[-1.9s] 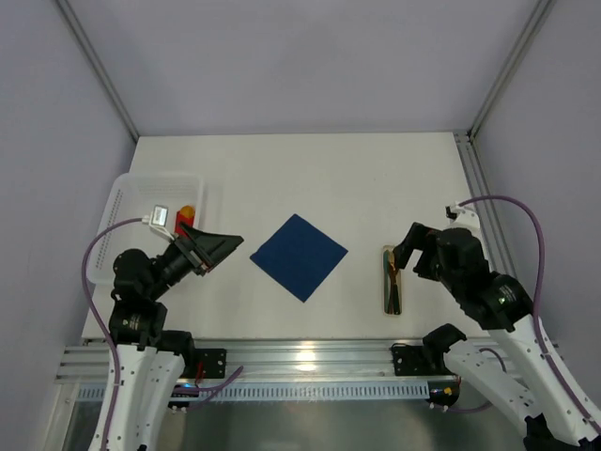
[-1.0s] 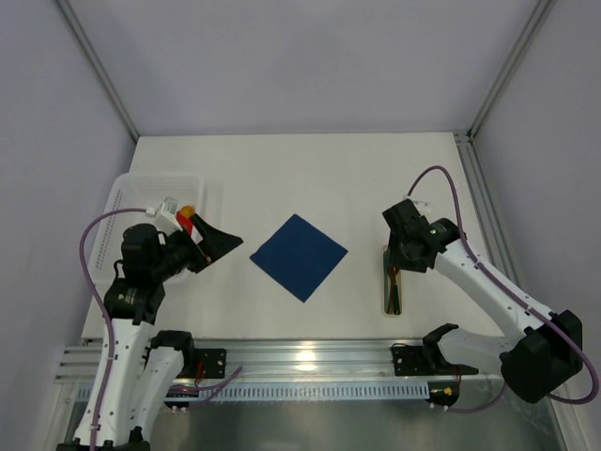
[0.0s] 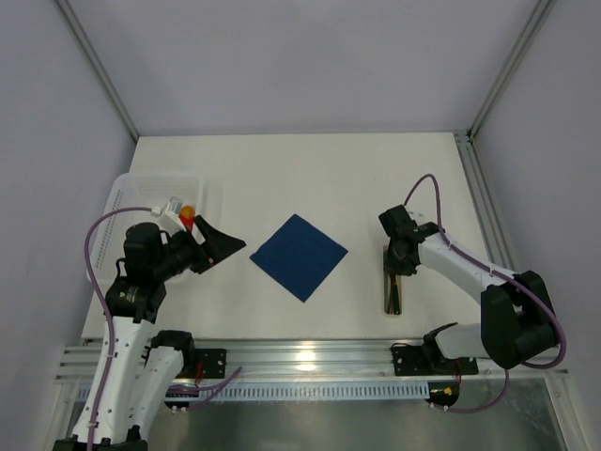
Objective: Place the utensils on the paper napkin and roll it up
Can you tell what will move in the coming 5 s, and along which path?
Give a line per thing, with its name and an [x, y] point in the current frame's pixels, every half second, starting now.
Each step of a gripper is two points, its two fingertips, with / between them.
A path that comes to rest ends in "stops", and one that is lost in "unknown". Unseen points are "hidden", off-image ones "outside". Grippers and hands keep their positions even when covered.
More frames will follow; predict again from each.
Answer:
gold fork with green handle: [394, 284] [393, 284] [391, 283] [391, 278] [361, 248] [320, 249] [302, 251] [300, 247] [299, 245] stops
robot's left gripper: [230, 253]/[244, 242] [230, 253]/[245, 243] [230, 253]/[245, 243] [231, 253]/[245, 242] [225, 253]/[240, 242] [218, 257]/[235, 245] stops
robot's right gripper: [393, 271]/[399, 273] [394, 270]/[399, 271] [396, 270]/[397, 270] [398, 266]/[398, 267] [365, 225]/[365, 225] [314, 237]/[314, 237] [300, 241]/[300, 241] [296, 237]/[296, 237] [298, 236]/[298, 236] stops

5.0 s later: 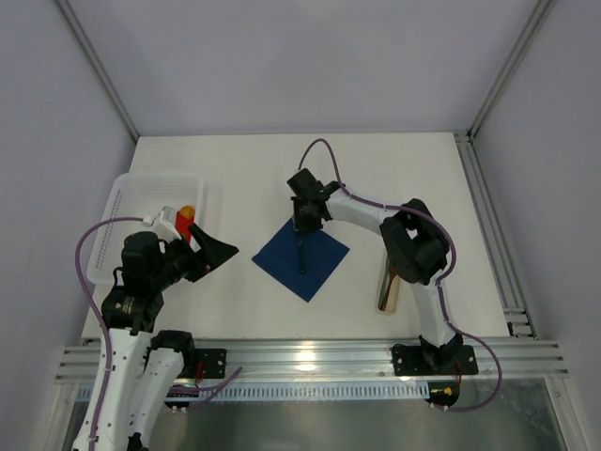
robot's right gripper: [299, 233]/[299, 233] [297, 233]/[302, 233] [294, 234]/[302, 232] [297, 244]/[306, 241] [297, 250]/[304, 248] [298, 253]/[303, 251] [299, 253]/[302, 252] [300, 249]/[303, 249] [304, 250]/[307, 250] [295, 252]/[297, 252] [295, 245]/[297, 245]

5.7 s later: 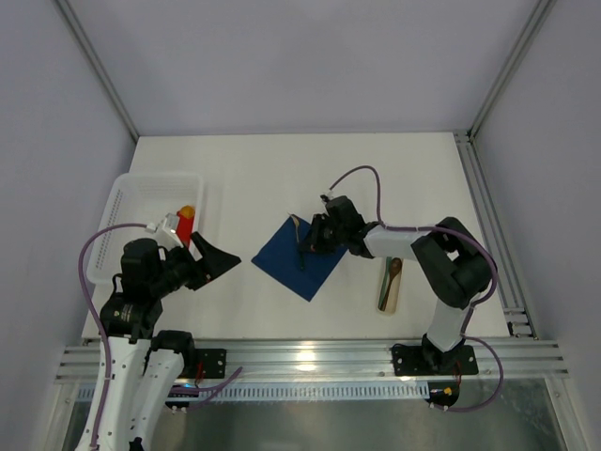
robot's right gripper: [299, 249]/[302, 250] [300, 250]/[304, 250] [292, 246]/[300, 245] [293, 236]/[301, 234] [291, 233]/[298, 231] [290, 232]/[296, 231] [291, 232]/[295, 231] [290, 234]/[292, 234] [290, 233]/[290, 233] [298, 231]/[298, 231] [288, 217]/[288, 217]

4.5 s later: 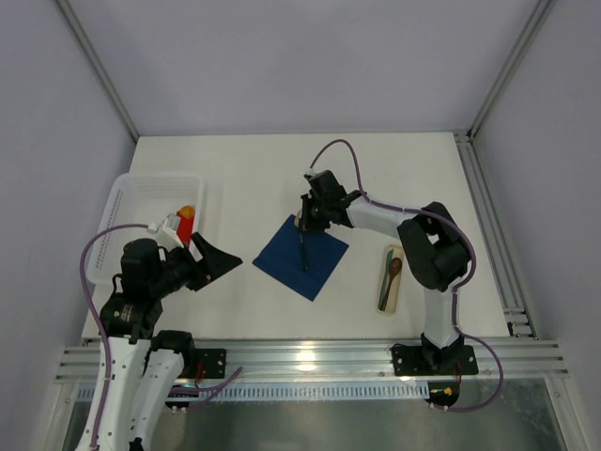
gold fork with green handle: [301, 241] [287, 232] [305, 240] [303, 237] stops
robot's left gripper: [226, 270]/[241, 259] [226, 271]/[241, 261] [227, 271]/[242, 262] [227, 272]/[242, 262] [227, 272]/[242, 262] [227, 272]/[242, 262] [227, 272]/[242, 262] [227, 272]/[242, 262] [218, 275]/[236, 263] [211, 275]/[230, 261] [212, 276]/[231, 262]
robot's right gripper: [299, 231]/[299, 231] [289, 219]/[289, 219] [304, 225]/[304, 225] [303, 225]/[303, 225] [301, 226]/[301, 226] [300, 227]/[300, 227] [300, 228]/[300, 228] [294, 229]/[299, 227] [293, 222]/[304, 218] [305, 213]/[318, 210] [348, 215]/[370, 216]

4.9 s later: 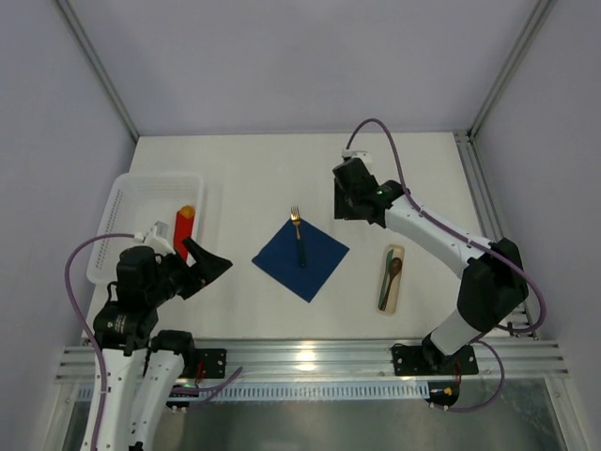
robot's left gripper: [211, 276]/[231, 262] [219, 274]/[238, 260] [224, 269]/[242, 254] [226, 265]/[243, 251] [226, 265]/[243, 252] [226, 266]/[243, 252] [227, 265]/[244, 251] [234, 262]/[247, 250] [246, 254]/[255, 245] [265, 246]/[266, 245] [267, 238]/[268, 237]
robot's right gripper: [339, 212]/[354, 212] [373, 231]/[392, 234] [383, 259]/[395, 263] [390, 278]/[399, 281] [389, 279]/[396, 282] [388, 284]/[393, 287] [390, 273]/[401, 277] [339, 235]/[351, 235] [314, 237]/[324, 236] [296, 238]/[307, 237] [354, 256]/[364, 256]

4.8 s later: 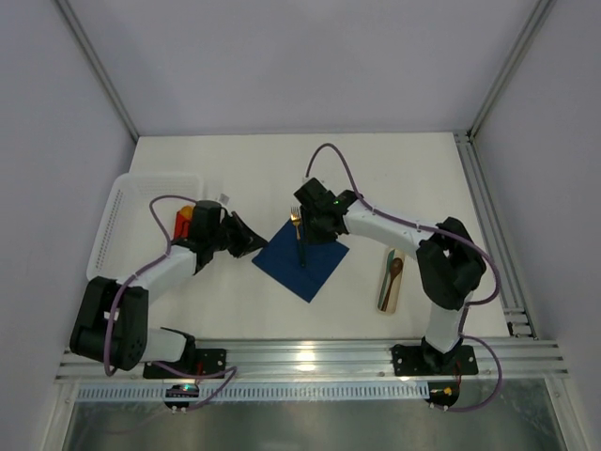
brown wooden spoon: [393, 280] [393, 280] [393, 280] [391, 281] [391, 282] [386, 256] [345, 231] [306, 224] [302, 230] stops
robot's left gripper: [267, 242]/[267, 242] [267, 241]/[269, 240] [262, 245]/[267, 242] [261, 247]/[266, 243] [261, 247]/[266, 243] [260, 247]/[266, 243] [257, 248]/[263, 244] [251, 253]/[258, 248] stops
robot's right gripper: [309, 242]/[319, 241] [377, 263]/[387, 265] [390, 289]/[398, 291] [385, 288]/[392, 290] [388, 291]/[390, 292] [392, 271]/[394, 272] [342, 232]/[343, 232] [307, 237]/[308, 237] [303, 238]/[304, 238] [305, 239]/[306, 239] [305, 243]/[307, 242]

